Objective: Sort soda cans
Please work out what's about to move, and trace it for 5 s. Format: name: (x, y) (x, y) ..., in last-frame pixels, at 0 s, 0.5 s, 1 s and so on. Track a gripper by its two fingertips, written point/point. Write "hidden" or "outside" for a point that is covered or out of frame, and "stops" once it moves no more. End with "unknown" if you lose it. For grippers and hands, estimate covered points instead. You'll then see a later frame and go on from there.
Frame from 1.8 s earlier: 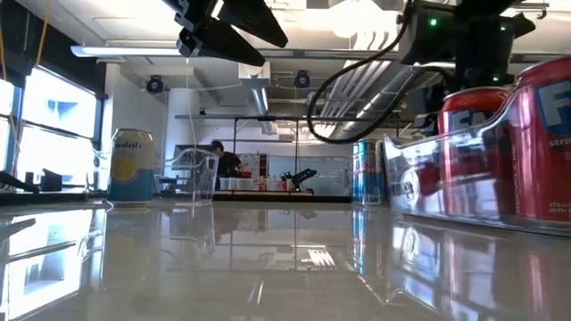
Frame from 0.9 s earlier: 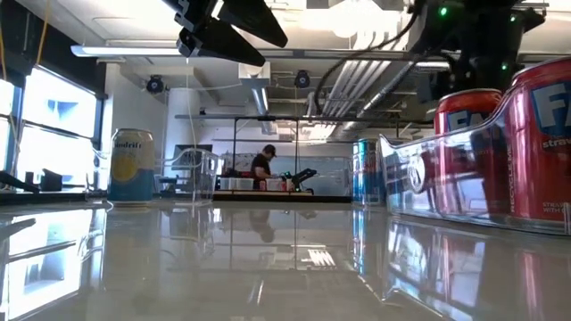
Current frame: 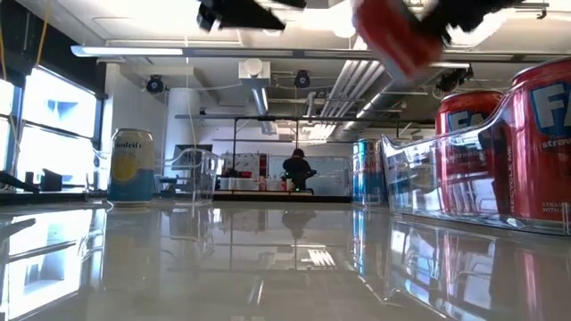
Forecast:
red Fanta can: (396, 29) (382, 15) (370, 18) (369, 19) (370, 19) (366, 23) (368, 22) (354, 41) (334, 83) (324, 139) (326, 152)
robot's left gripper: (287, 24)/(306, 3) outside outside outside outside outside (348, 1)/outside (351, 1)/outside (313, 55)/(318, 33) (320, 119)/(326, 107) (331, 120)/(337, 108)
robot's right gripper: (409, 33)/(395, 54) (396, 2)/(368, 31) (389, 8)/(363, 35) (386, 8)/(362, 35) (390, 5)/(363, 33) (387, 11)/(363, 38) (390, 10)/(364, 38) (392, 8)/(364, 39) (398, 46)/(375, 73) (398, 49)/(377, 77) (401, 50)/(378, 78)

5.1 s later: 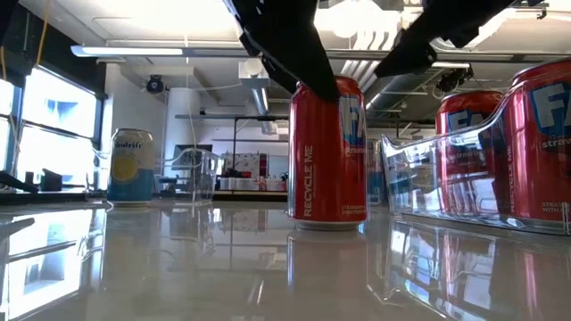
red Fanta can: (327, 152) (326, 152) (323, 152) (331, 138) (387, 71) (451, 77) (491, 105) (506, 129) (512, 147) hidden hidden
robot's left gripper: (330, 114)/(335, 102) (264, 68)/(268, 71) (253, 117)/(267, 120) (264, 123)/(290, 122) (220, 66)/(246, 63) (219, 73)/(246, 69) stops
robot's right gripper: (401, 45)/(376, 75) (361, 55)/(329, 82) (324, 84)/(305, 103) (314, 95)/(302, 111) (354, 14)/(358, 34) (448, 26)/(453, 43) (486, 64)/(484, 78) (494, 92)/(491, 98) (497, 115)/(496, 119) (506, 116)/(504, 123) (508, 88)/(504, 107)

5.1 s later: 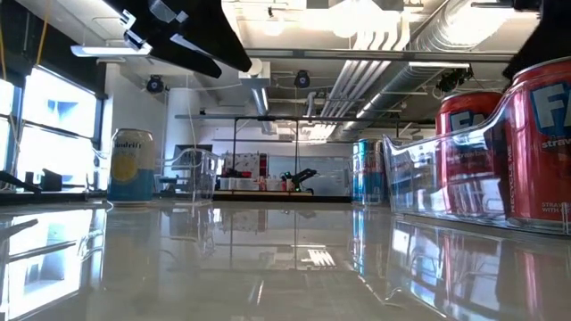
white and blue Spindrift can: (131, 167) (131, 167) (131, 167) (131, 167) (131, 167) (131, 167) (131, 167) (137, 167) (144, 168) (146, 166) (163, 154)
robot's left gripper: (223, 74)/(250, 68) (308, 121)/(333, 108) (385, 174)/(405, 170) (402, 168)/(419, 167) (264, 111)/(270, 113) (175, 81)/(177, 67) (142, 122)/(140, 125) (131, 140)/(129, 148) (146, 151)/(145, 152) (147, 151)/(151, 150) (168, 105)/(189, 99)
robot's right gripper: (505, 78)/(501, 98) outside/(462, 17) outside outside outside outside/(446, 5) outside/(445, 2) outside/(445, 3) outside/(445, 3) stops

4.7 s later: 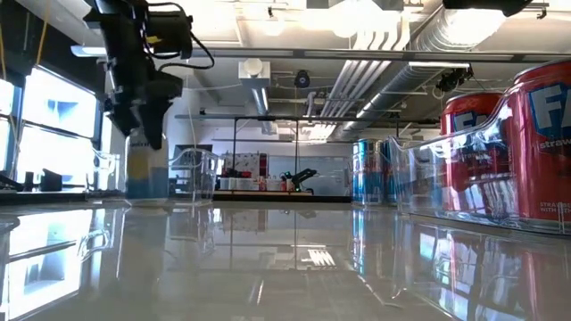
white and blue Spindrift can: (147, 166) (173, 147) (190, 142) (193, 159) (193, 170) (187, 180) (181, 185) (180, 185) (179, 185) (176, 185) (177, 174)
robot's left gripper: (143, 149)/(158, 148) (176, 85)/(199, 80) (184, 141)/(206, 143) (187, 150)/(210, 152) (187, 154)/(212, 157) (194, 130)/(213, 133) (160, 154)/(182, 155) (173, 178)/(198, 173) (166, 183)/(191, 182) (163, 184)/(184, 184) (165, 170)/(185, 170)

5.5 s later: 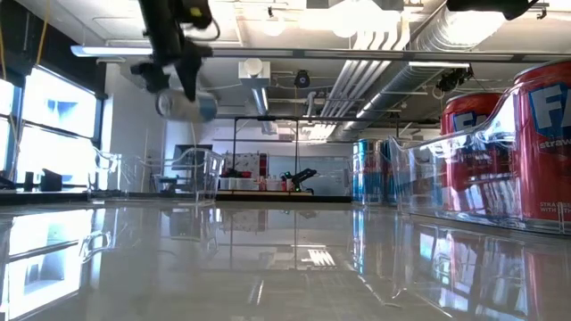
white and blue Spindrift can: (186, 105) (132, 97) (87, 120) (80, 143) (98, 146) (109, 149) (172, 143) (157, 153) (135, 151) (136, 151) (141, 150)
robot's left gripper: (174, 107)/(193, 103) (119, 90)/(136, 78) (64, 114)/(80, 94) (59, 132)/(84, 118) (78, 138)/(110, 121) (93, 140)/(125, 122) (154, 135)/(174, 116) (165, 154)/(187, 137) (169, 132)/(182, 114) (146, 73)/(89, 48) (176, 106)/(109, 95)

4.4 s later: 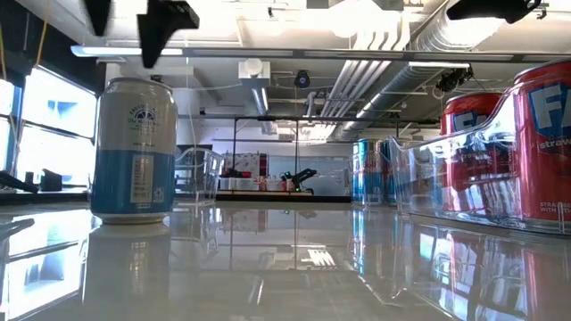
white and blue Spindrift can: (135, 151) (140, 150) (146, 150) (165, 152) (185, 157) (186, 155) (189, 149) (192, 144) (190, 148) (187, 153) (188, 156)
robot's left gripper: (151, 70)/(106, 42) (167, 104)/(100, 93) (168, 119)/(110, 108) (173, 129)/(185, 118) (180, 132)/(202, 127) (179, 126)/(197, 113) (186, 117)/(205, 107) (188, 118)/(207, 108) (173, 137)/(188, 123) (184, 132)/(196, 115) (193, 139)/(204, 121)

